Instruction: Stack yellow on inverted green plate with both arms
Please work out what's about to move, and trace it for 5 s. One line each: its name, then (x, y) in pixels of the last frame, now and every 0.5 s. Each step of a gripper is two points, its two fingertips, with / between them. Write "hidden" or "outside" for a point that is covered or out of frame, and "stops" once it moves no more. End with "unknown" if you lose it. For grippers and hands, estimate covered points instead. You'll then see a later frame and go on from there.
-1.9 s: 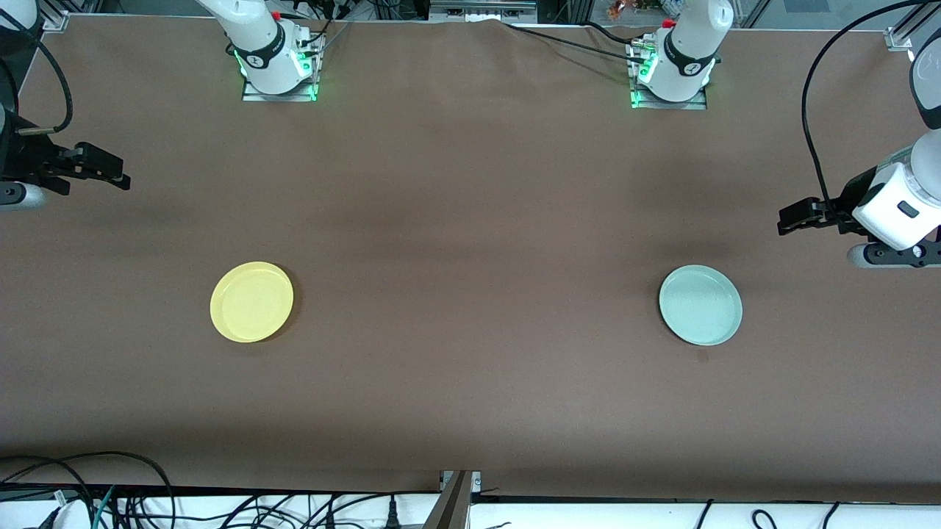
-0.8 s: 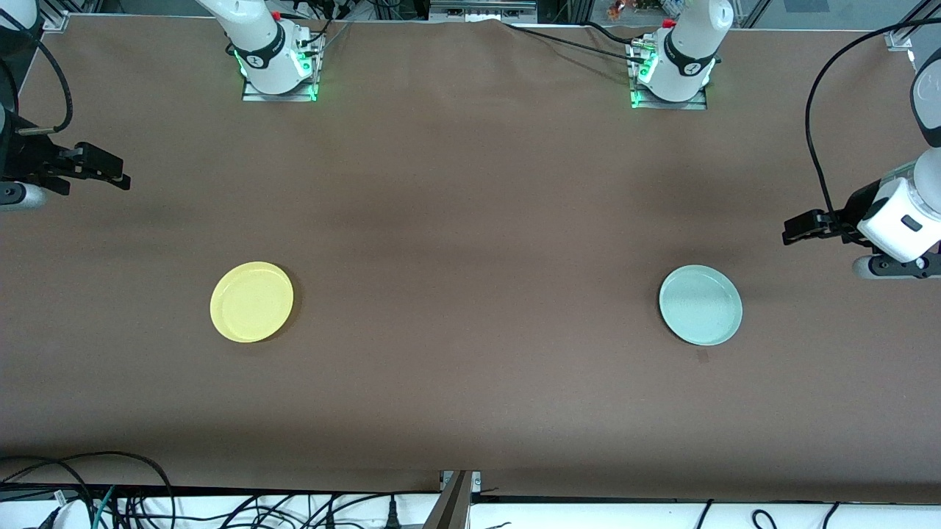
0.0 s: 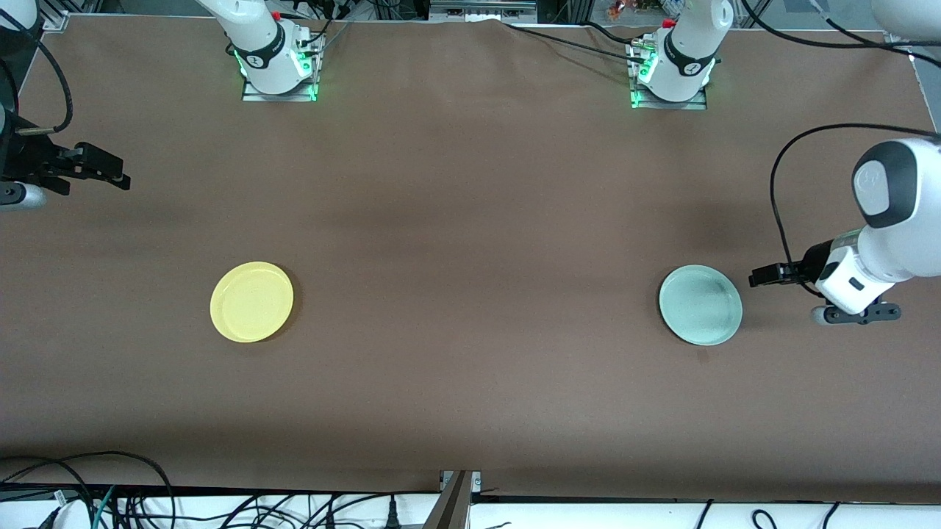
green plate: (700, 306) (700, 306) (700, 306) (700, 306) (699, 306) (699, 306) (696, 306) (687, 317) (668, 336) (617, 352) (583, 347)
robot's left gripper: (752, 281)/(794, 279) (741, 294)/(778, 295) (732, 299)/(763, 302) (728, 299)/(759, 303) (726, 302)/(753, 306) (727, 306)/(743, 308) (732, 308)/(732, 308) (726, 325)/(727, 325) (713, 350)/(714, 351) (662, 363)/(663, 363) (602, 348)/(603, 349)

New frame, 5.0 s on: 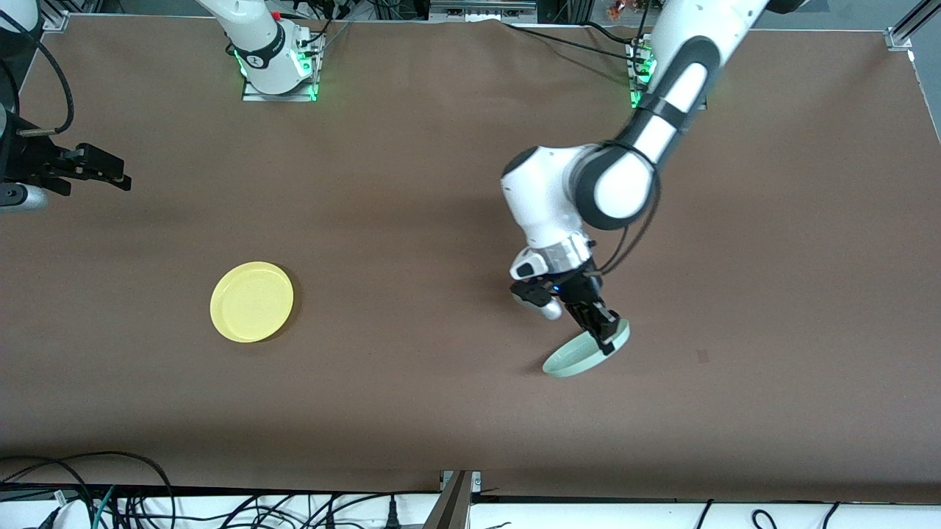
green plate: (585, 348) (553, 330) (531, 314) (518, 301) (504, 295) stops
robot's left gripper: (607, 350)/(608, 351) (557, 326)/(557, 326) (529, 306)/(529, 306) (510, 287)/(510, 287) (482, 260)/(487, 262) (458, 247)/(485, 256) (495, 276)/(539, 283) (630, 302)/(686, 307) (769, 269)/(825, 267) (790, 247)/(845, 243) (787, 248)/(842, 244)
robot's right gripper: (71, 190)/(126, 185) (71, 190)/(127, 185) (80, 192)/(135, 186) (81, 192)/(136, 186) (81, 192)/(136, 186) (80, 193)/(135, 187) (77, 222)/(129, 220) (137, 282)/(176, 287) (179, 301)/(214, 304) (210, 298)/(231, 300) (221, 301)/(222, 301)

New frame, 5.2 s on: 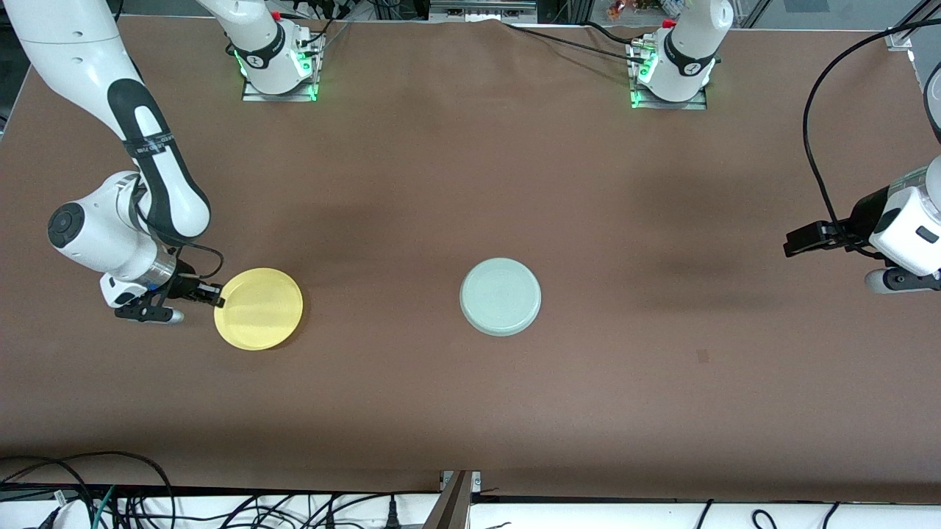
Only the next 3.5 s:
yellow plate: (259, 309) (348, 302) (437, 295) (498, 291) stops
robot's right gripper: (221, 304)/(222, 305) (277, 313)/(278, 314) (409, 287)/(410, 287) (469, 273)/(470, 273) (453, 279)/(470, 286) (372, 271)/(413, 285) (244, 275)/(288, 286) (104, 238)/(157, 240)

